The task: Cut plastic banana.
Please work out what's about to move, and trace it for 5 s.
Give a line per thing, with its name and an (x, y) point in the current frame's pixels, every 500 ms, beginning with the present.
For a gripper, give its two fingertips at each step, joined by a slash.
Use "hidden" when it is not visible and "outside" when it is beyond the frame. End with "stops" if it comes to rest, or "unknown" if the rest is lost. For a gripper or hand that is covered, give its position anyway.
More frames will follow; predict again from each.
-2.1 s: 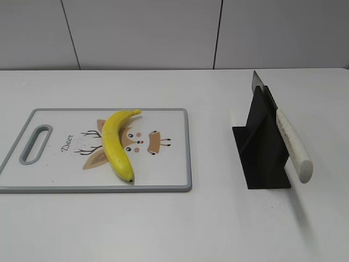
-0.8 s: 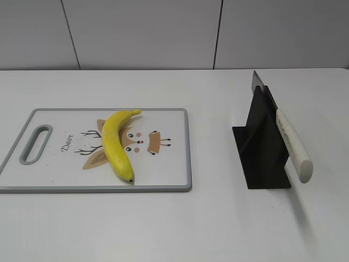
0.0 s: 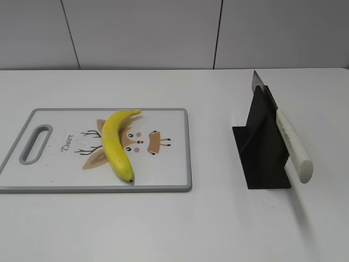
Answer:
white-handled knife: (282, 126) (282, 126) (282, 126) (282, 126) (282, 126) (283, 124) (284, 123) (288, 102) (257, 73) (225, 44) (190, 52)
robot's right gripper: outside outside (321, 98)/outside (278, 144)/(311, 141) (275, 154)/(306, 152) (284, 154)/(296, 154) (284, 145)/(297, 145) (293, 122)/(306, 123) (289, 57)/(300, 56) (247, 44)/(253, 40) (213, 53)/(215, 47)

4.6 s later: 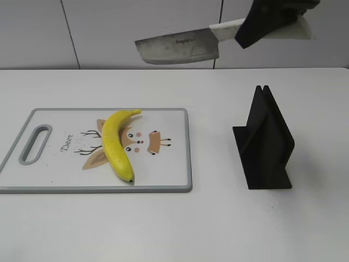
white-handled knife: (221, 40) (185, 54) (150, 68) (133, 77) (130, 82) (133, 94) (138, 110) (140, 120) (143, 127) (143, 127) (143, 117)
robot's left gripper: outside outside (51, 56)/(50, 85) (74, 82)/(72, 106) (75, 97)/(74, 100) (82, 109)/(82, 109) (85, 116)/(85, 116) (92, 134)/(92, 134) (96, 137)/(96, 137) (98, 144)/(98, 144) (96, 136)/(96, 139)
robot's right gripper: (240, 43)/(246, 39) (211, 57)/(213, 50) (185, 71)/(185, 64) (165, 85)/(165, 78) (162, 84)/(162, 78) (176, 104)/(176, 98) (178, 115)/(178, 108) (179, 130)/(179, 124) (182, 138)/(181, 132) (181, 137)/(181, 131) (182, 129)/(181, 123)

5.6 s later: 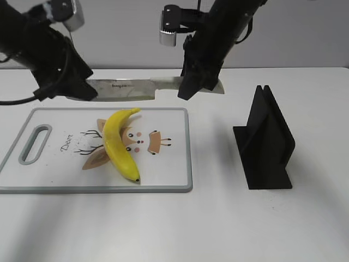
white-handled knife: (145, 89) (149, 68) (190, 21) (259, 18) (294, 60) (296, 99) (290, 116) (283, 127) stops
robot's left gripper: (92, 73)/(94, 100) (69, 22)/(76, 54) outside/(24, 4) outside outside outside outside outside outside outside outside
robot's right gripper: (182, 98)/(182, 92) (191, 79)/(192, 72) (214, 37)/(221, 33) (275, 29)/(286, 29) (300, 79)/(312, 79) (301, 125)/(313, 126) (291, 138)/(303, 139) (282, 142)/(303, 144) (281, 134)/(321, 134) (341, 149)/outside outside

